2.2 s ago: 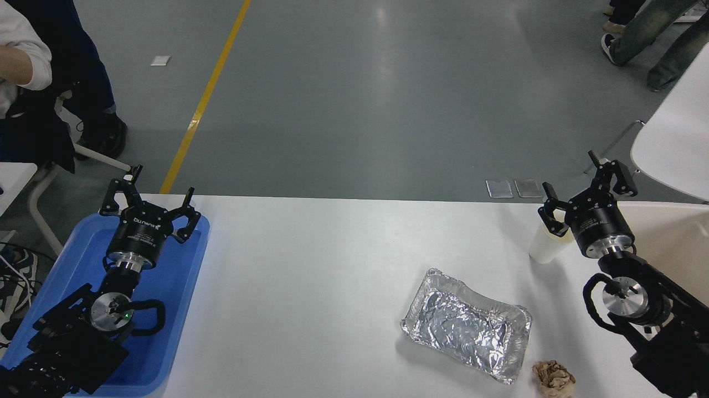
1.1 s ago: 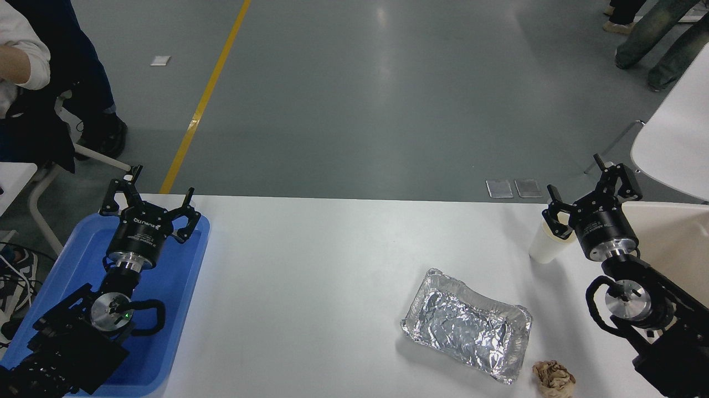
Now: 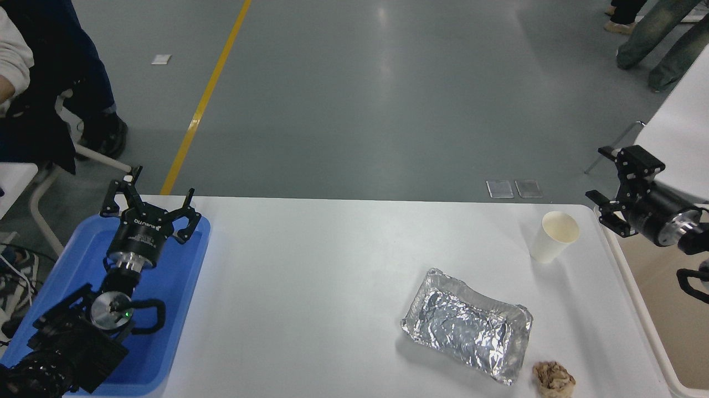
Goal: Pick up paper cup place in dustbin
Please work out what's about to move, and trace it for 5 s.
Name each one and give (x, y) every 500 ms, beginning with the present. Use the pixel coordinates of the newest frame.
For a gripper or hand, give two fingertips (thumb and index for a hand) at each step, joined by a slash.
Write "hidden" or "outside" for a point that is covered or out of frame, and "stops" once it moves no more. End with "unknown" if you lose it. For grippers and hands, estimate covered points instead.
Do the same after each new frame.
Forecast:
bystander's hand: outside outside outside outside outside (82, 95)/(90, 105) (133, 50)/(138, 59) outside outside (94, 103)/(96, 112) (69, 158)/(78, 166)
robot's right gripper: (602, 153)/(594, 194) (602, 164)/(621, 201) (591, 162)/(636, 186) (568, 130)/(628, 127) (571, 138)/(632, 129) (551, 187)/(600, 190) (545, 212)/(589, 216) (548, 220)/(592, 226) (557, 231)/(595, 238) (585, 240)/(585, 240) (589, 238)/(589, 238)

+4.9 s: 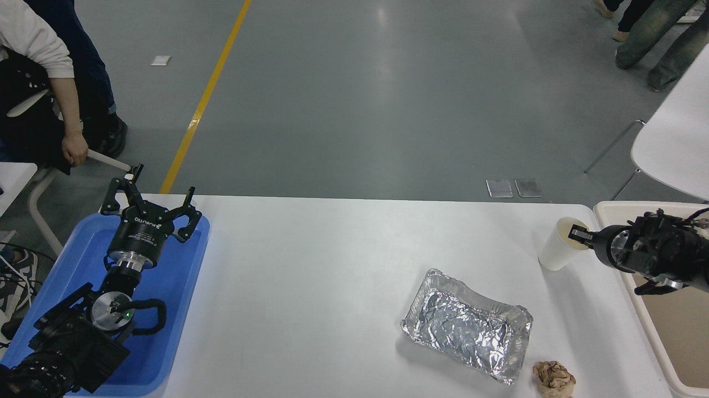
white paper cup: (563, 243) (573, 222) (595, 184) (619, 146) hidden hidden hidden (706, 280) (668, 305) hidden hidden
robot's right gripper: (587, 241)/(587, 241) (598, 219)/(598, 219) (625, 174)/(625, 174) (658, 122)/(658, 122) outside outside outside outside outside outside outside

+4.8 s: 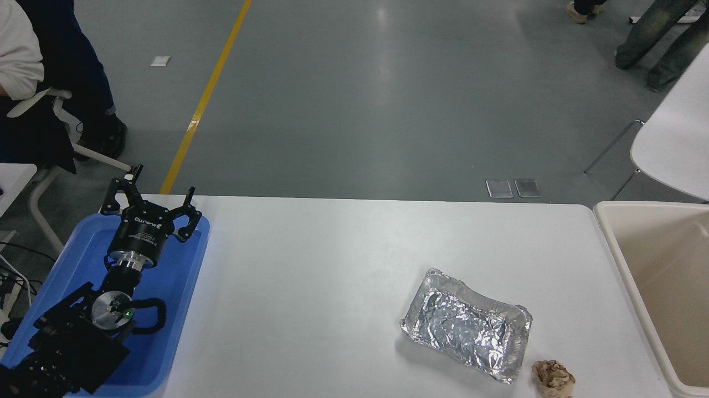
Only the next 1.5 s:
robot's right gripper: outside outside (665, 273)/outside (617, 214)/(676, 226)

